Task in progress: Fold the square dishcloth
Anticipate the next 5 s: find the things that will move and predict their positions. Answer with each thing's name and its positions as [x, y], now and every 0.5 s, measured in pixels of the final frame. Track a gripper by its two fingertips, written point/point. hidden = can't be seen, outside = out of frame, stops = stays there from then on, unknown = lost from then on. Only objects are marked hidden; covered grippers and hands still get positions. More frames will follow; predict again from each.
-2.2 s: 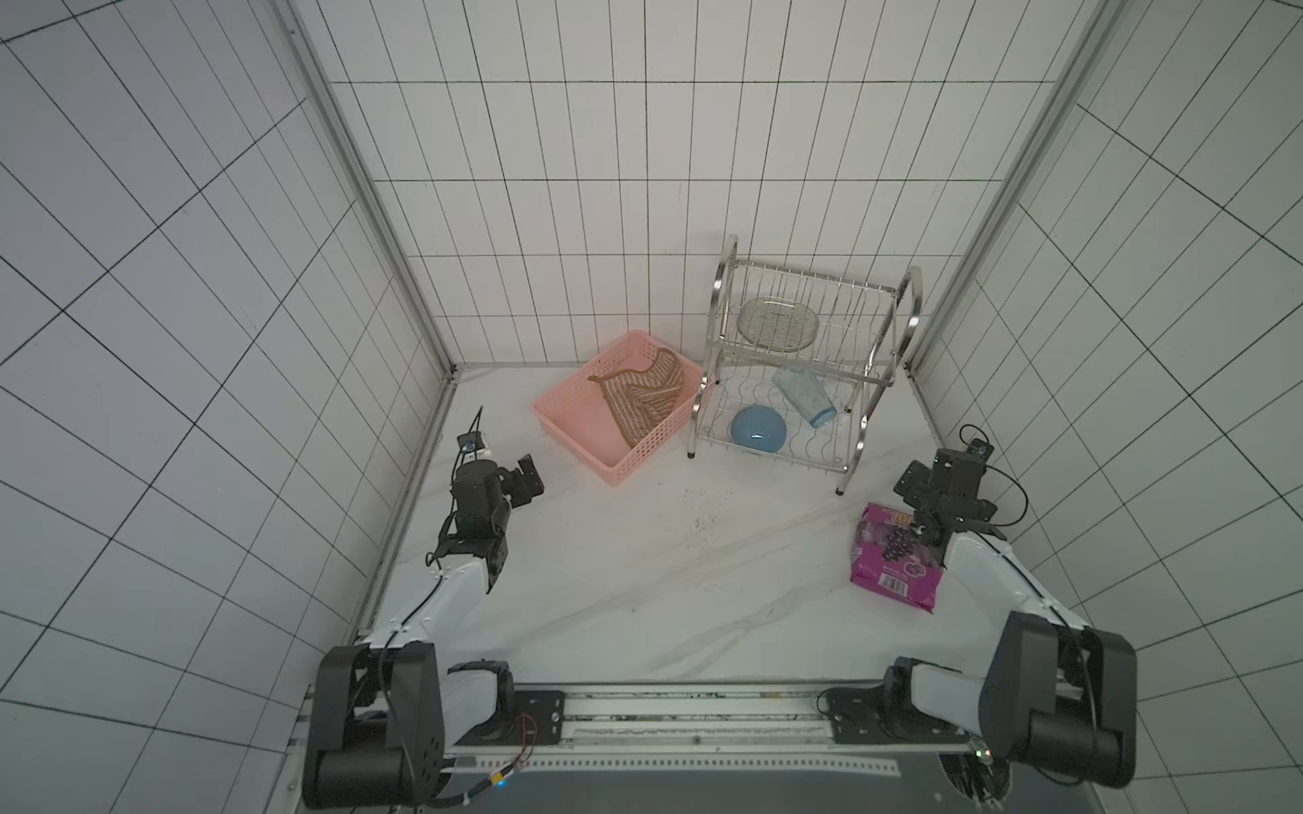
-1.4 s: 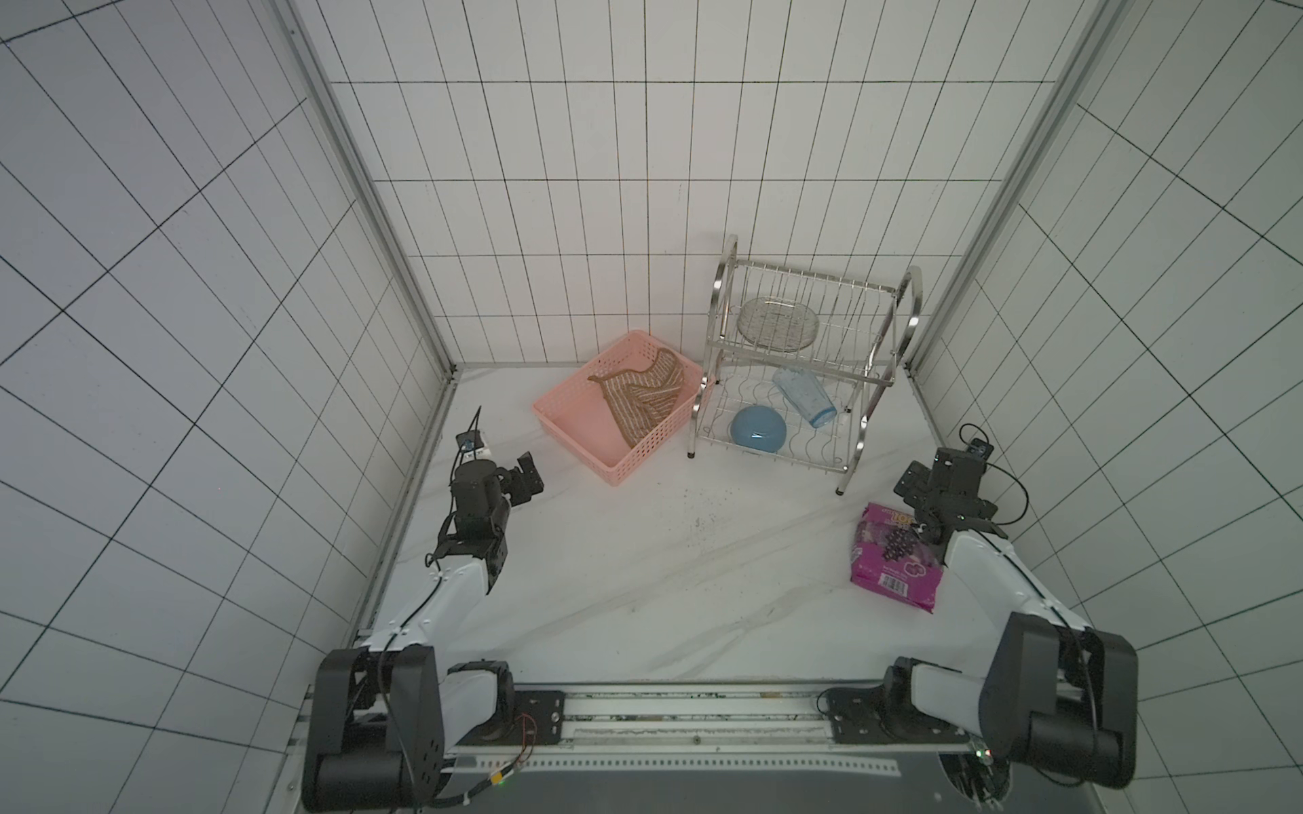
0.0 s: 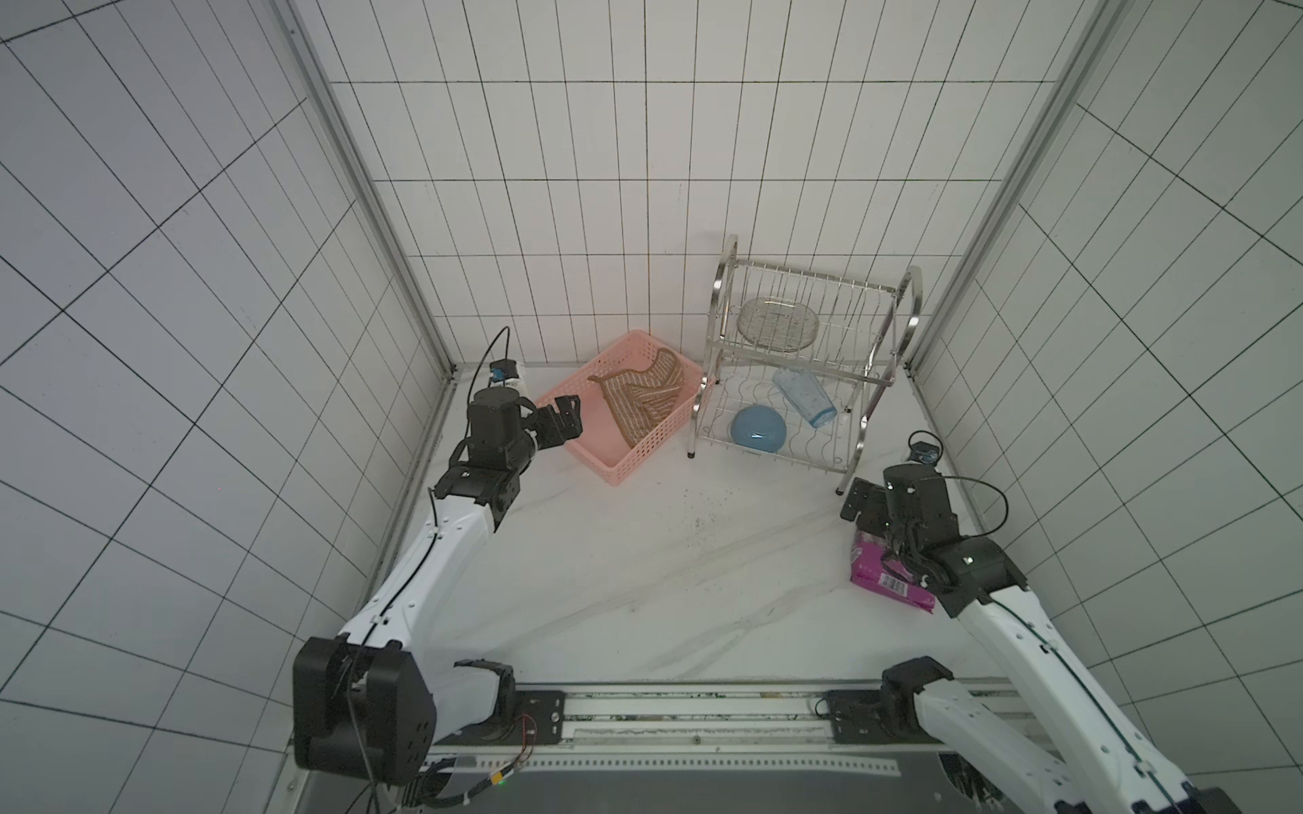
brown striped dishcloth: [641, 395] [641, 395] [641, 395] [641, 395] [641, 395] [646, 395] [638, 374] [616, 352] [595, 372] [591, 459] [617, 535]
robot's left gripper: [530, 412]/[576, 400] [560, 405]/[603, 397] [596, 396]/[624, 389] [618, 380]/[643, 370] [626, 394]/[647, 383] [639, 402]/[646, 397] [639, 380]/[640, 379] [592, 275]/[593, 274] [580, 313]/[581, 313] [565, 382]/[566, 381] [634, 474]/[635, 474]
robot's right gripper: [853, 488]/[910, 508] [838, 485]/[894, 501] [837, 480]/[893, 496] [840, 479]/[897, 496] [841, 475]/[898, 492] [846, 472]/[903, 490] [847, 468]/[905, 486] [845, 461]/[903, 478] [836, 455]/[894, 468] [830, 469]/[889, 479] [844, 473]/[904, 485]

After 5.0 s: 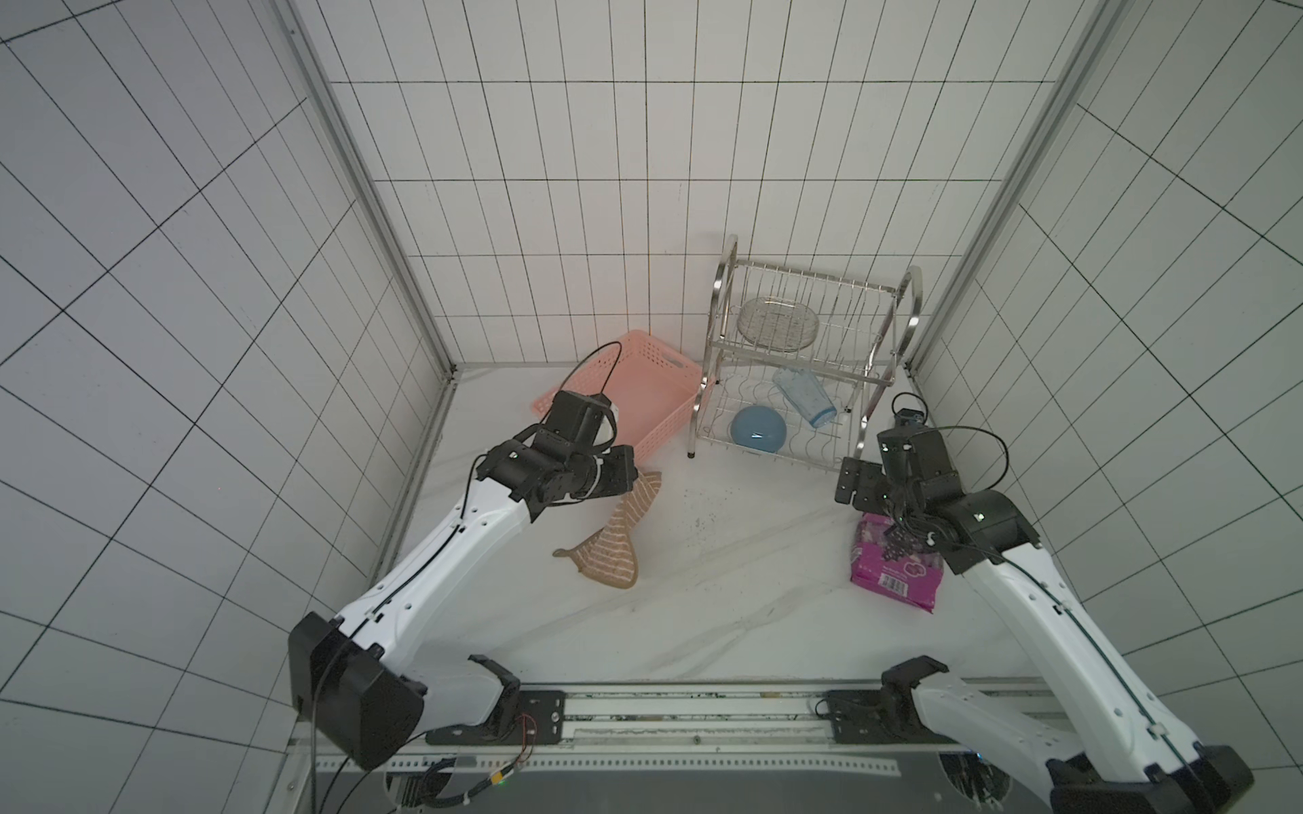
brown striped dishcloth: [617, 535] [668, 548] [690, 551] stops
robot's left gripper: [634, 474]/[635, 474] [736, 509]/[743, 508] [696, 482]/[734, 471] [576, 537]/[604, 519] [591, 567]/[608, 555] [617, 574]/[618, 574] [615, 583]/[616, 582] stops
robot's right gripper: [844, 473]/[904, 485] [854, 489]/[916, 503] [830, 534]/[887, 548] [758, 590]/[801, 579] [719, 611]/[749, 598] [721, 625]/[750, 613] [736, 634]/[771, 620] [732, 637]/[763, 624] [741, 632]/[749, 629] [731, 635]/[752, 625] [742, 633]/[748, 630]

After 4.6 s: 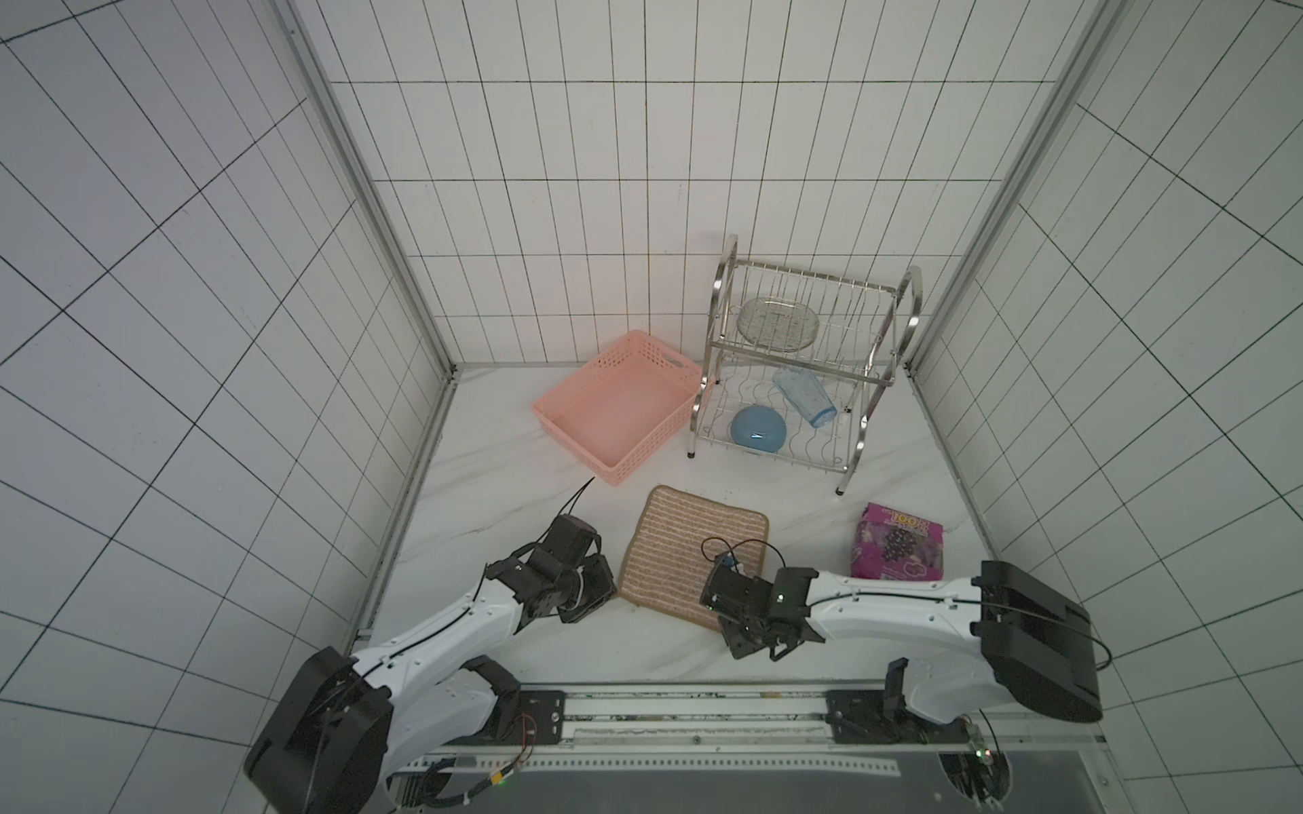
brown striped dishcloth: [694, 556] [700, 554] [706, 537] [713, 525] [713, 509] [713, 493] [707, 487] [701, 484] [698, 484] [699, 489] [700, 498]
robot's left gripper: [614, 591]/[614, 591] [618, 582]/[619, 581] [631, 543]/[632, 542] [652, 495]/[652, 495] [655, 479]/[656, 478] [653, 472]/[653, 471] [646, 475]/[647, 474] [637, 475]/[637, 474] [625, 490]/[635, 479] [628, 488]/[642, 477] [648, 504]/[655, 500]
robot's right gripper: [729, 637]/[752, 627] [747, 631]/[753, 628] [756, 601]/[763, 599] [765, 570]/[773, 569] [770, 541]/[772, 541] [771, 507]/[773, 507] [760, 491]/[761, 490] [749, 464]/[759, 462] [740, 463]/[762, 457] [742, 479]/[761, 474] [733, 482]/[748, 478]

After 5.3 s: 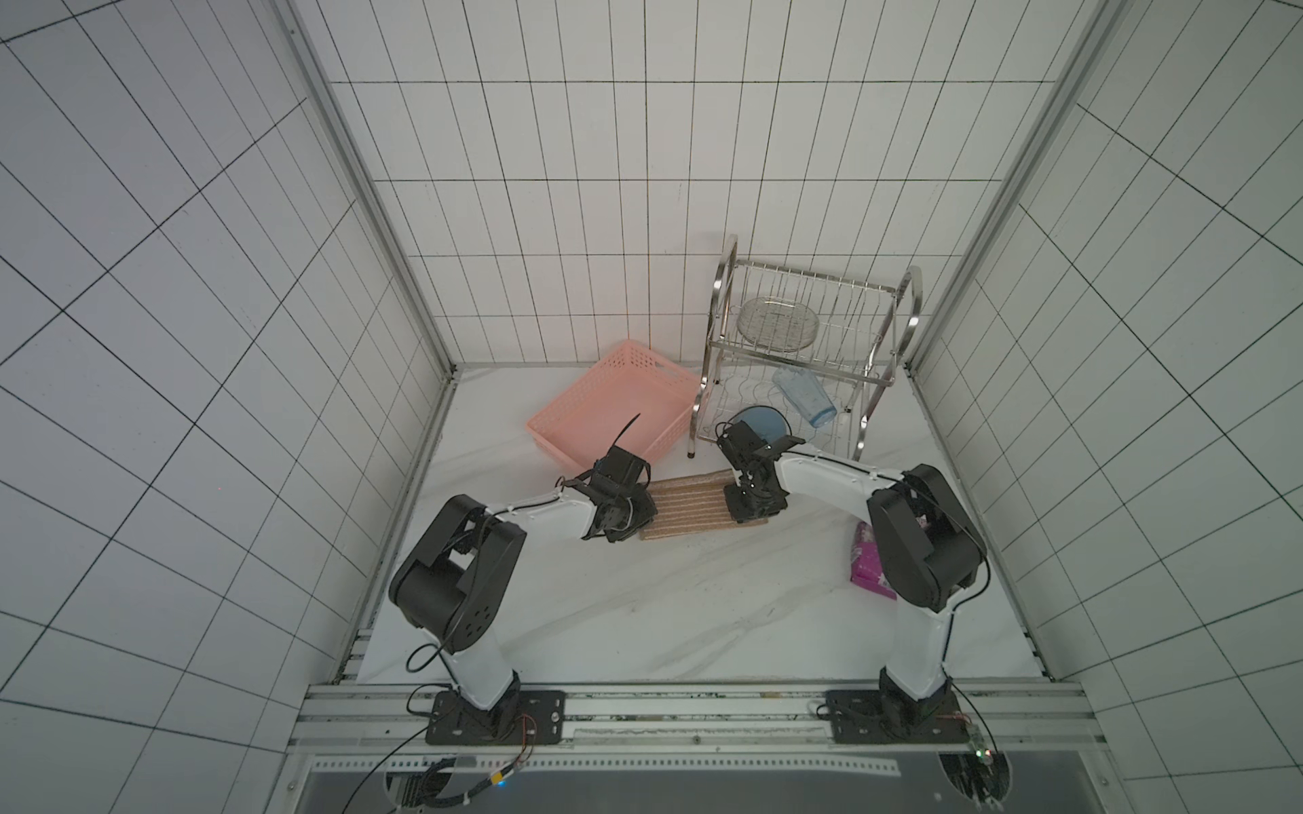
brown striped dishcloth: [700, 503] [698, 512] [696, 521] [696, 521] [696, 521] [696, 521] [690, 519] [699, 520] [707, 520] stops
robot's left gripper: [644, 521]/[651, 516] [630, 531]/[643, 524] [626, 521]/[650, 511] [627, 492]/[651, 485] [623, 486]/[646, 478] [626, 530]/[647, 523] [630, 539]/[642, 534] [635, 539]/[644, 536] [645, 538]/[654, 535] stops
robot's right gripper: [738, 515]/[754, 512] [728, 526]/[747, 522] [752, 510]/[778, 510] [758, 521]/[785, 526] [751, 516]/[778, 523] [747, 521]/[770, 529] [741, 520]/[751, 524] [754, 519]/[755, 519] [767, 507]/[768, 507] [754, 507]/[756, 507] [769, 527]/[779, 528]

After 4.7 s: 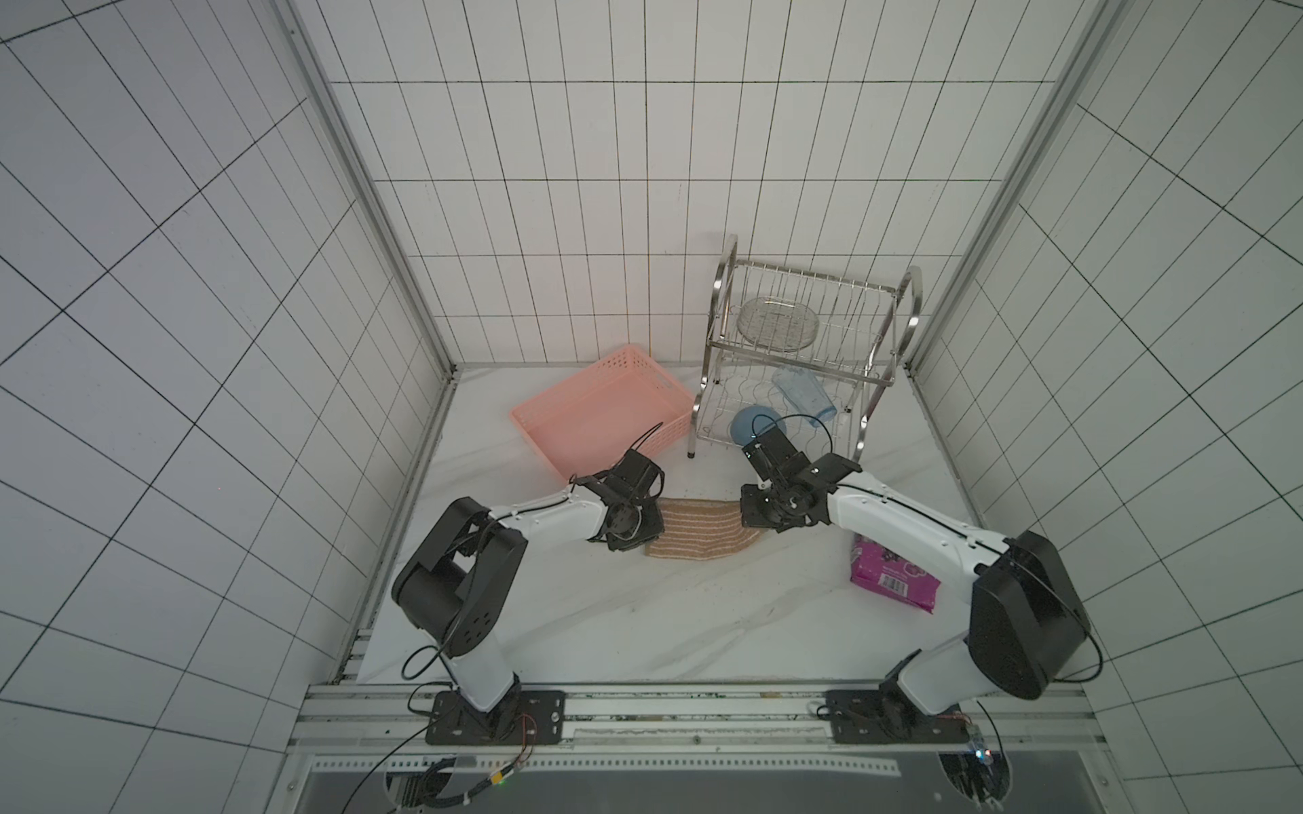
robot's left gripper: [647, 537]/[656, 533] [646, 538]/[654, 534] [643, 501]/[657, 496] [644, 519]/[657, 514] [649, 521]/[655, 518] [649, 523]/[653, 521] [659, 513]/[669, 509] [673, 530]/[682, 527] stops
robot's right gripper: [753, 514]/[754, 514] [768, 527]/[786, 530] [763, 513]/[782, 520] [763, 521]/[771, 524] [764, 513]/[764, 513] [757, 493]/[758, 493] [753, 494]/[758, 495] [761, 523]/[769, 525] [766, 521]/[786, 528] [748, 511]/[764, 519] [747, 508]/[752, 512]

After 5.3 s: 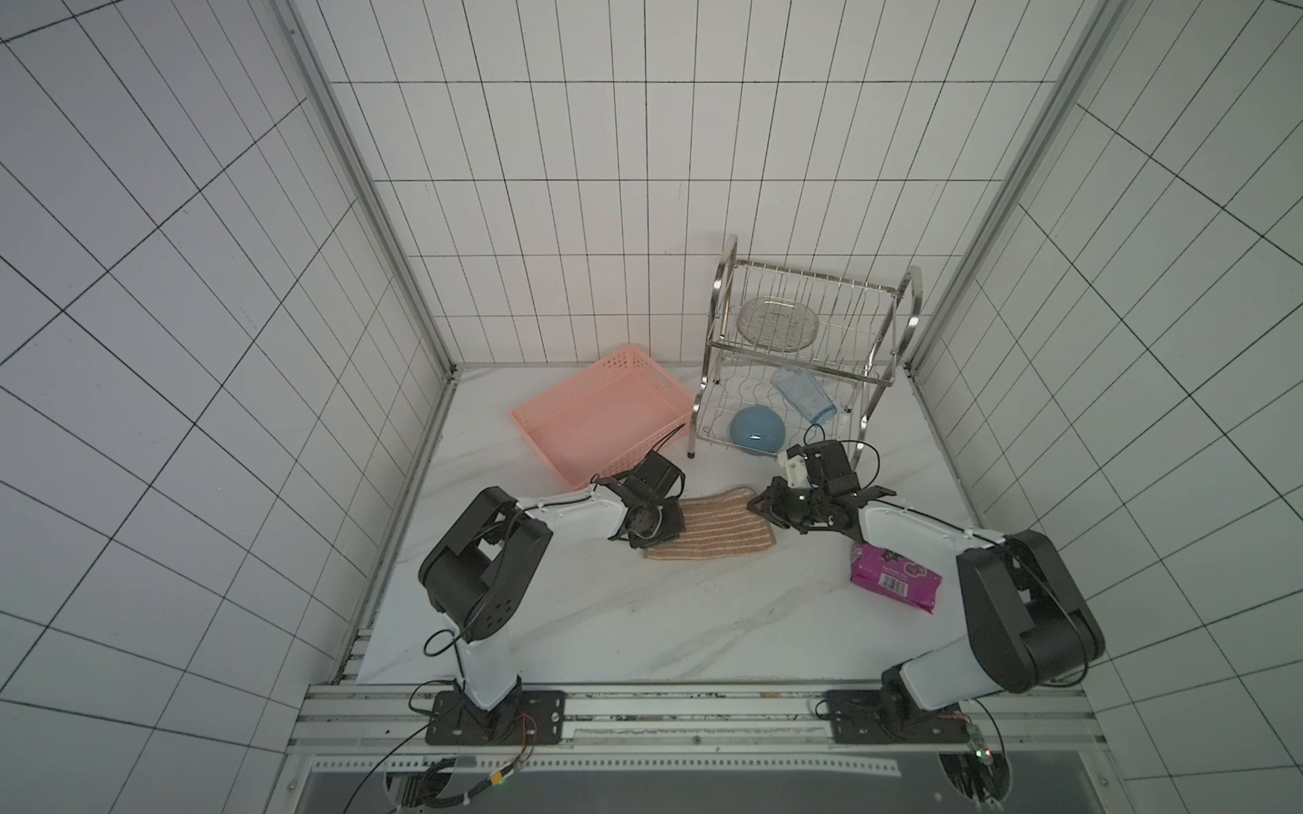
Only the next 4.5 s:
brown striped dishcloth: [711, 525] [713, 521] [698, 531] [692, 531] [677, 531] [674, 531] [688, 528] [697, 524] stops
robot's left gripper: [670, 534]/[678, 532] [666, 516]/[675, 512] [636, 546]/[643, 542] [653, 544]/[654, 543] [636, 546]/[636, 546] [632, 545]/[632, 544] [654, 544]/[655, 543] [662, 542]/[663, 541] [668, 535]/[668, 534] [669, 533]/[669, 533]
robot's right gripper: [748, 505]/[750, 506] [747, 495]/[748, 496] [734, 502]/[735, 502] [709, 501]/[713, 501] [686, 501]/[692, 501] [685, 503]/[692, 503] [698, 498]/[705, 499] [694, 493]/[703, 494] [678, 501]/[689, 502] [664, 494]/[679, 495]

